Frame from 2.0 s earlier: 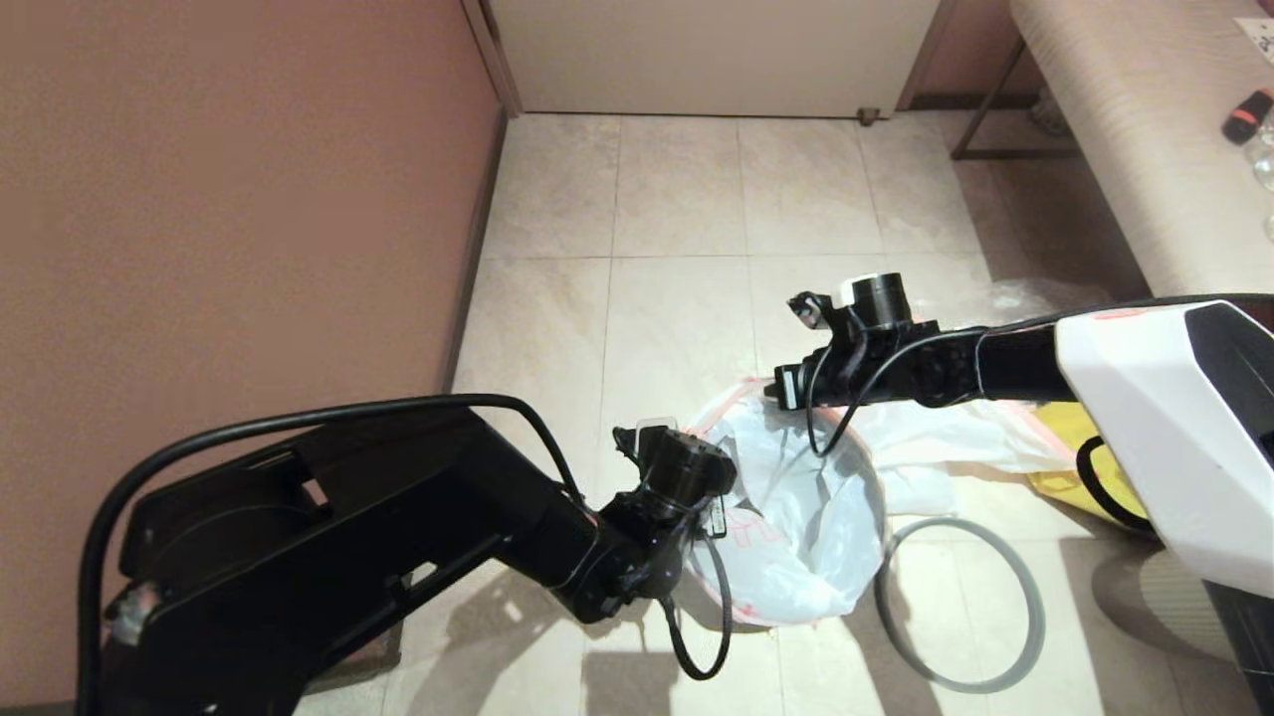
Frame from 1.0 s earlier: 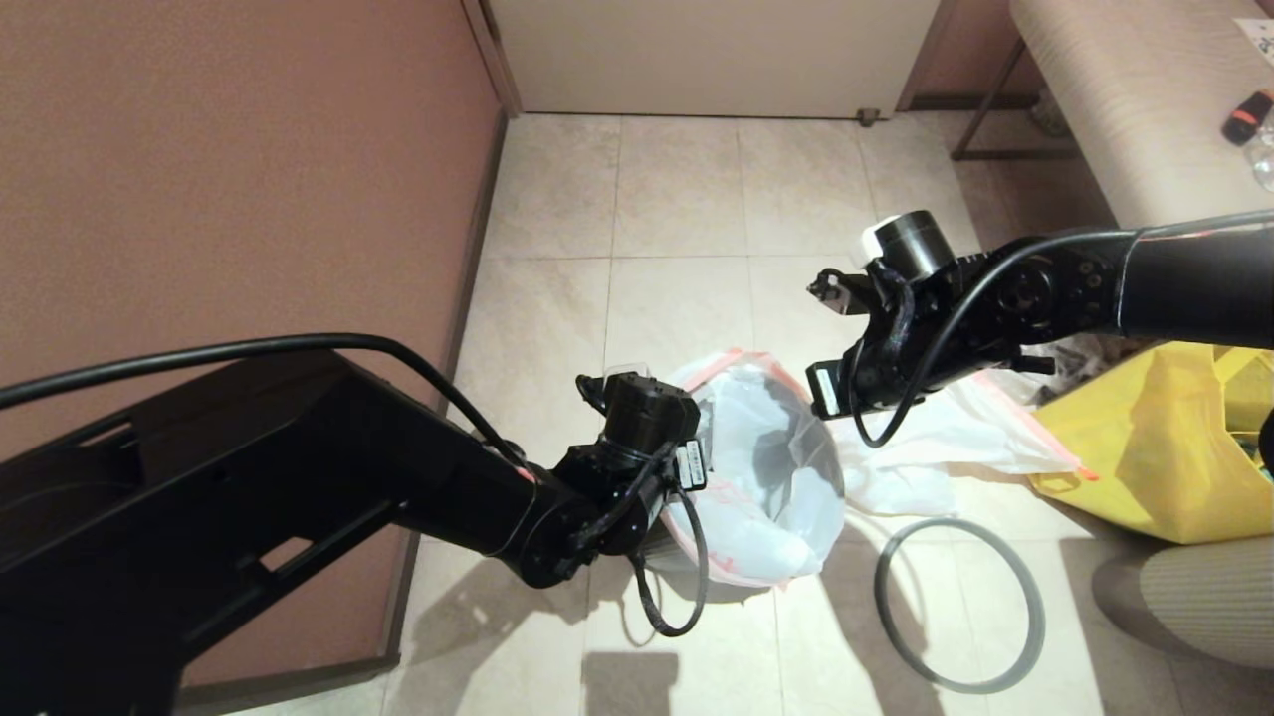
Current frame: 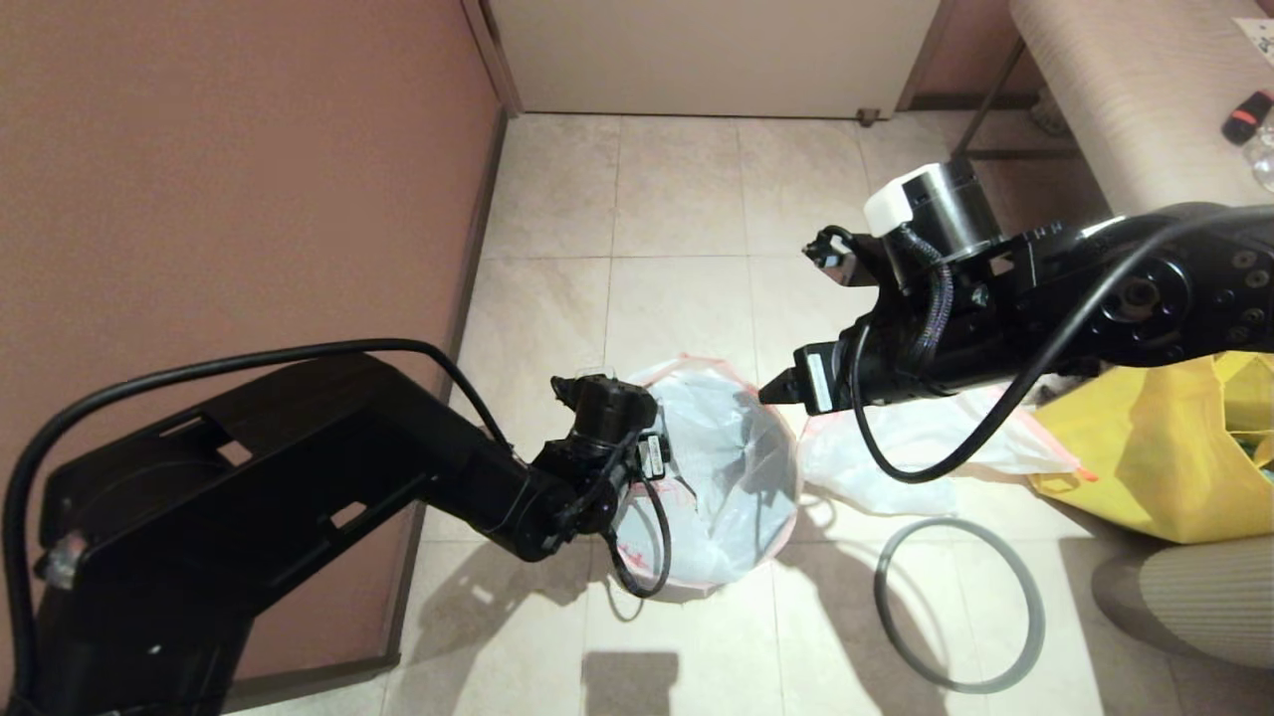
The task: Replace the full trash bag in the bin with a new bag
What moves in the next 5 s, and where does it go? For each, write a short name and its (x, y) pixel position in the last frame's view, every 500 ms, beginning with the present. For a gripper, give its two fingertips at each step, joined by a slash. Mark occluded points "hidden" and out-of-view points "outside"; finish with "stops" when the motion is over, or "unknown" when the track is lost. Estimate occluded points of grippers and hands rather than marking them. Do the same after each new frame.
round trash bin: (697, 485) (667, 483) (667, 483) (667, 483) (667, 483) (667, 483) (667, 483) (665, 493) (691, 511) (749, 513) (768, 515)
empty white drawstring trash bag: (699, 477) (667, 479) (667, 479) (667, 479) (667, 479) (667, 479) (667, 479) (665, 491) (693, 510) (752, 509) (770, 513)
robot's left gripper: (591, 445)/(660, 438) (562, 433)/(644, 440) (553, 359)/(571, 360) (505, 289)/(507, 289) (492, 270)/(494, 270) (496, 264)/(498, 264) (483, 252)/(485, 252) (489, 258)/(491, 258) (494, 260)/(497, 260) (508, 268)/(510, 268) (516, 271)/(518, 271)
robot's right gripper: (761, 391)/(837, 379) (758, 403)/(844, 389) (749, 413)/(800, 402) (695, 428)/(696, 428) (677, 489)/(678, 488) (708, 459)/(733, 448) (738, 475)/(799, 460) (749, 486)/(784, 477) (781, 489)/(789, 487) (855, 499)/(873, 497) (853, 490)/(913, 486)

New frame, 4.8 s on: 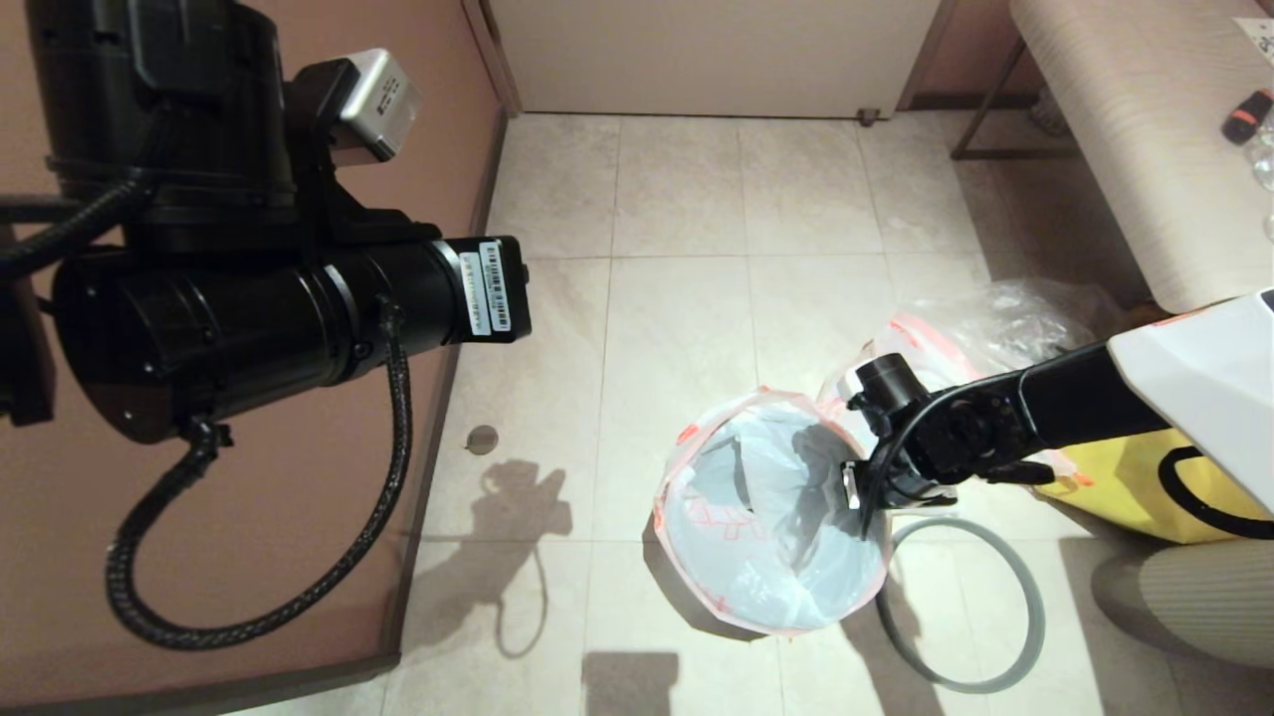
robot's left gripper: (516, 273)/(519, 273) (522, 275)/(524, 275) (526, 282)/(528, 282) (521, 277)/(523, 277) (522, 277)/(524, 277) (527, 283)/(529, 283) (566, 339)/(567, 339) (646, 489)/(648, 490) (700, 525)/(701, 526) (696, 487)/(697, 487) (670, 460)/(671, 461)
robot's right gripper: (852, 493)/(900, 490) (825, 484)/(836, 483) (731, 491)/(732, 491) (742, 521)/(743, 520) (748, 553)/(749, 552) (744, 545)/(745, 545) (768, 536)/(769, 536) (926, 575)/(929, 575) (982, 555)/(984, 556) (999, 548)/(1001, 548) (1003, 551)/(1006, 551)

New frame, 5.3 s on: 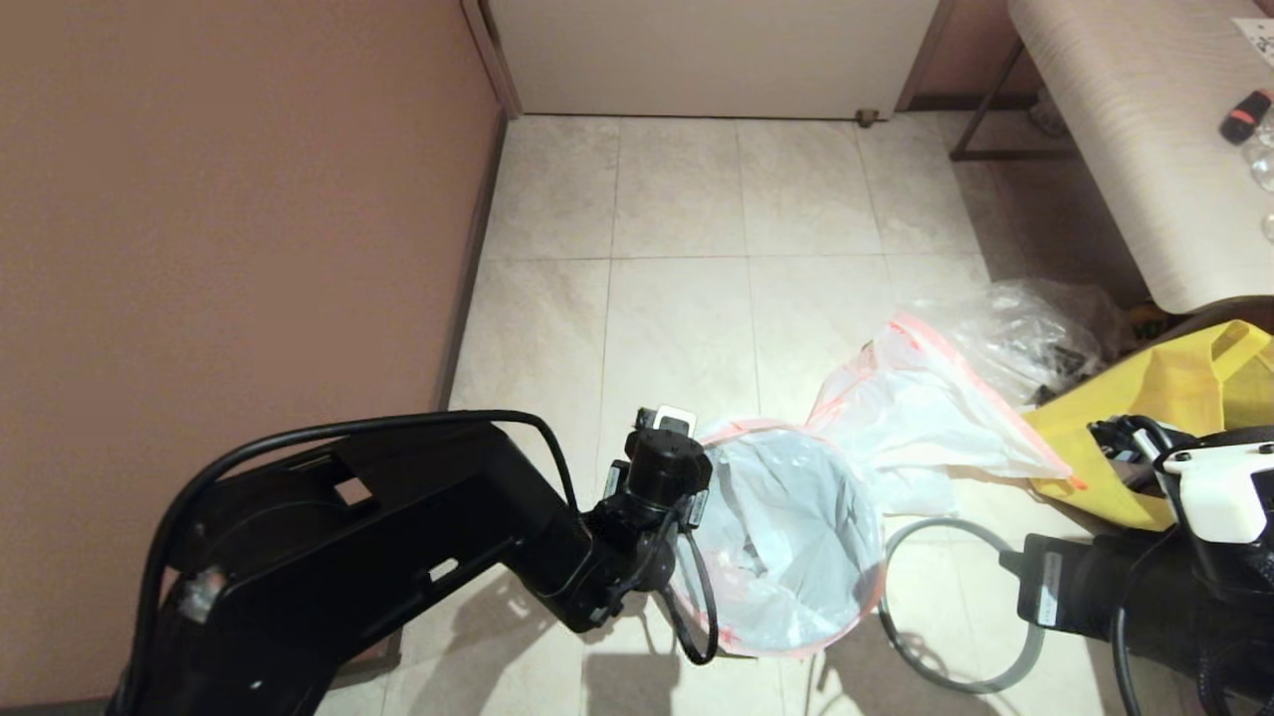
robot's left gripper: (658, 465)/(659, 466) (662, 482)/(663, 482) (663, 481)/(664, 481) (696, 439)/(698, 440) (760, 437)/(762, 438) (477, 299)/(479, 299) (58, 277)/(62, 277) outside outside outside outside
robot's right gripper: (1003, 552)/(1005, 552) (1002, 552)/(1004, 552) (1001, 557)/(1004, 558) (1042, 600)/(1044, 601) (1104, 633)/(1107, 633) (1122, 636)/(1124, 636) (1146, 647)/(1148, 647) (1181, 655)/(1183, 655) (1197, 651)/(1199, 651) (1240, 644)/(1242, 644) (1268, 642)/(1270, 643)

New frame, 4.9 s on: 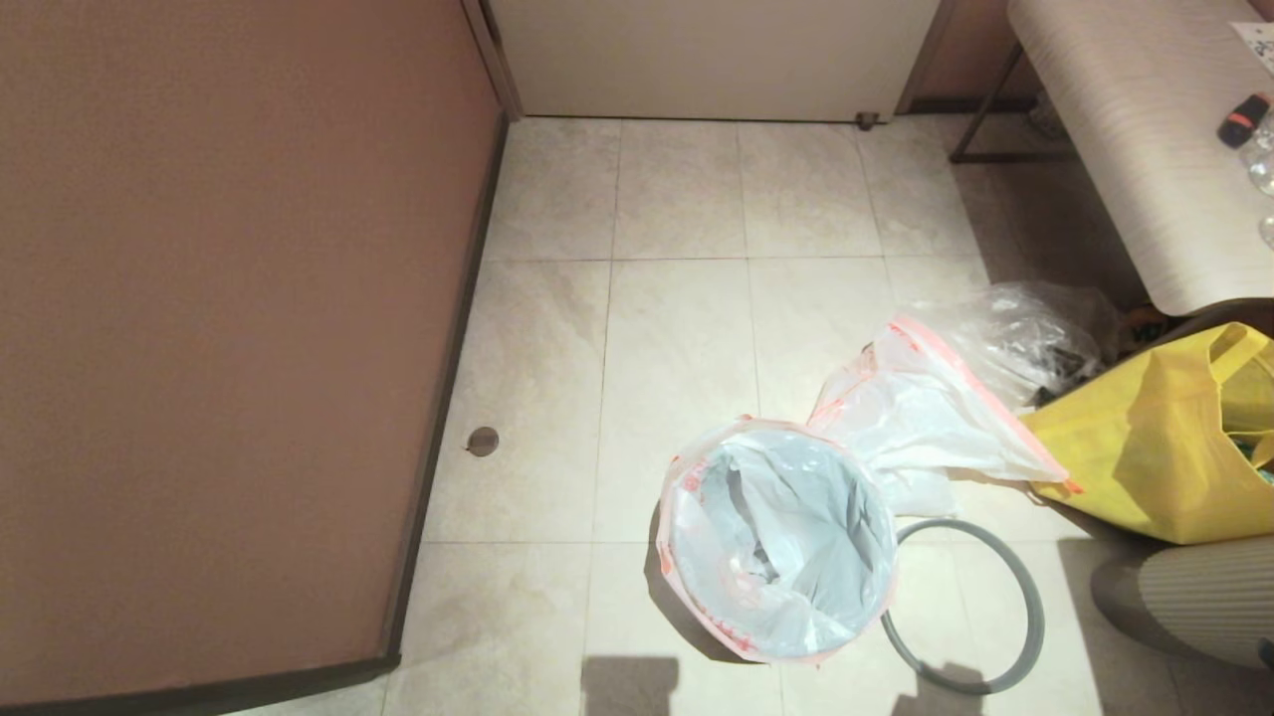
robot's right gripper: (1264, 640)/(1266, 641) outside outside outside (1061, 566)/(1063, 566) (955, 519)/(957, 519) (948, 556)/(949, 556) (932, 565)/(945, 569) (879, 534)/(924, 555) (883, 526)/(943, 537) (878, 505)/(937, 520)

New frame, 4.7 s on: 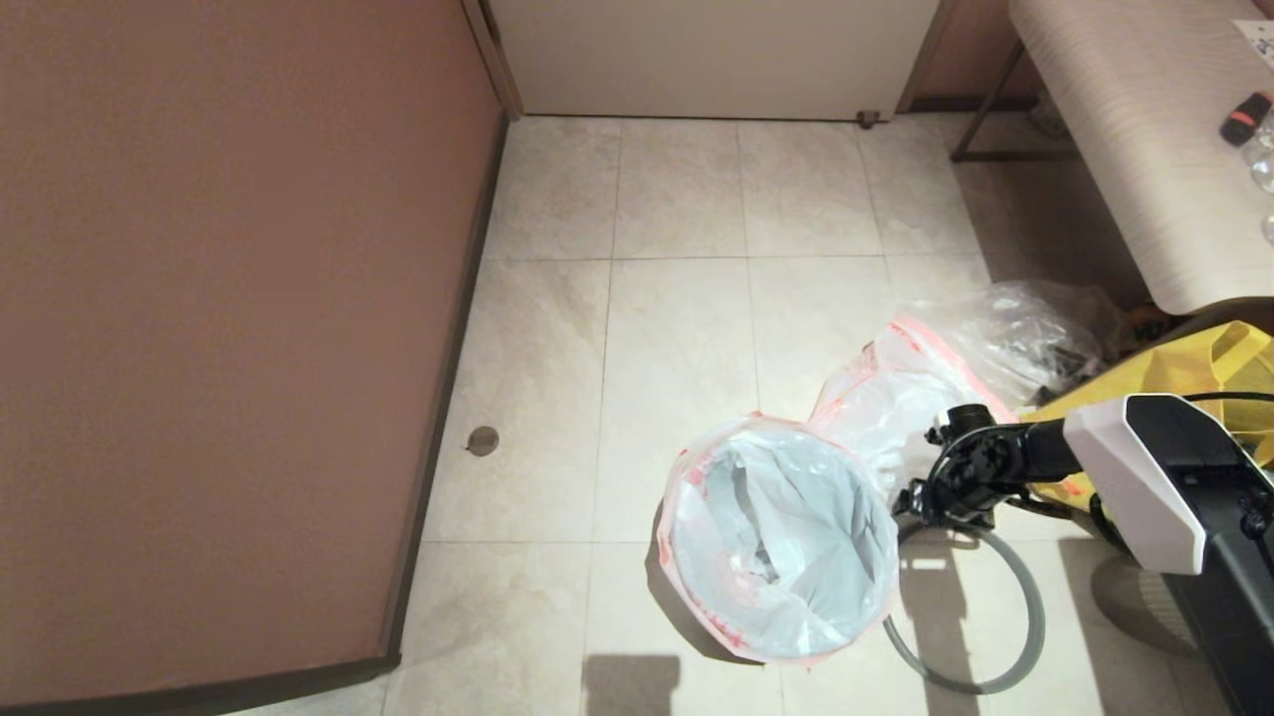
gray bin rim ring: (959, 605) (959, 605) (959, 605) (959, 605) (956, 605) (930, 609) (930, 609) (935, 621) stops
robot's right gripper: (896, 510)/(957, 522) (880, 510)/(939, 526) (884, 563)/(945, 571) (880, 595)/(940, 590) (899, 622)/(918, 614) (868, 582)/(868, 582) (859, 521)/(886, 522) (844, 519)/(890, 522) (851, 532)/(906, 535) (854, 549)/(914, 549) (861, 580)/(921, 574)

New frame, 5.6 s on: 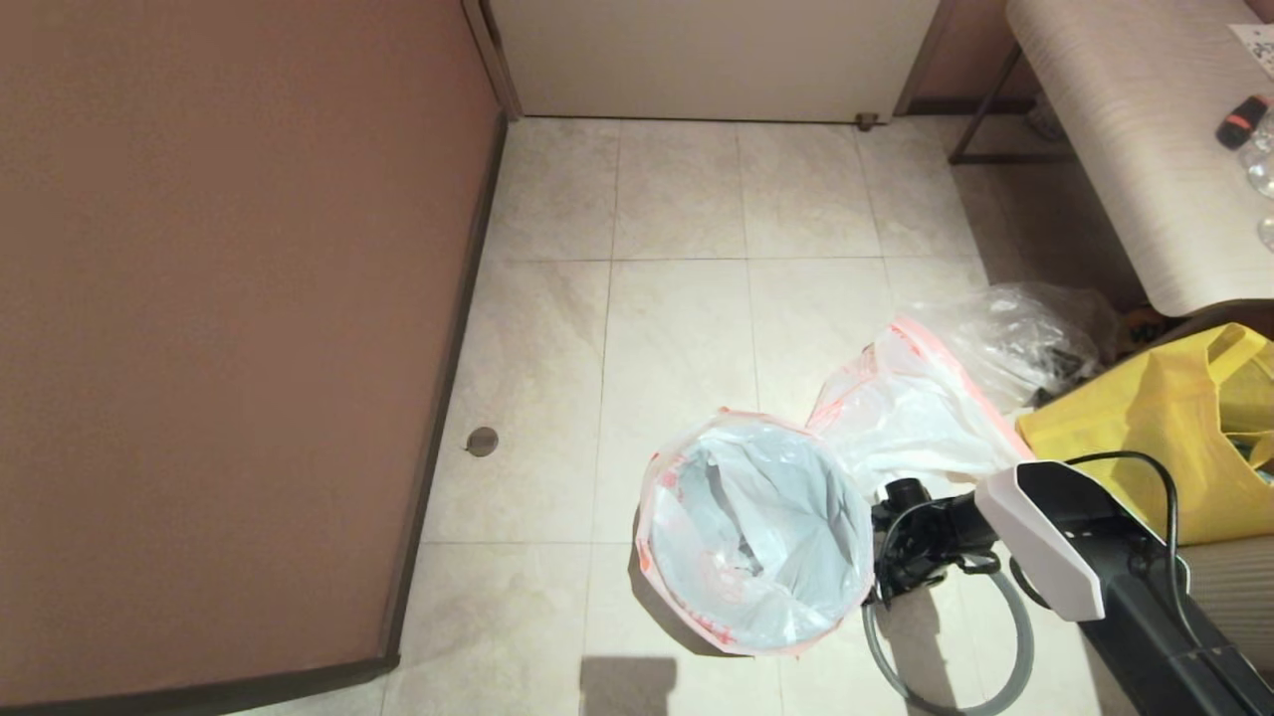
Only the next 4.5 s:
gray bin rim ring: (948, 629) (966, 590) (980, 568) (1012, 470) (930, 440) (799, 497) (771, 514) (762, 529) stops
filled white drawstring trash bag: (928, 420) (917, 418) (895, 411) stops
robot's right gripper: (861, 597)/(902, 582) (889, 603)/(894, 601) (902, 577)/(908, 576) (925, 469)/(934, 467) (836, 503)/(846, 498) (711, 572)/(719, 566) (667, 580)/(674, 574) (692, 604)/(698, 597) (695, 606)/(701, 599) (689, 619)/(695, 611)

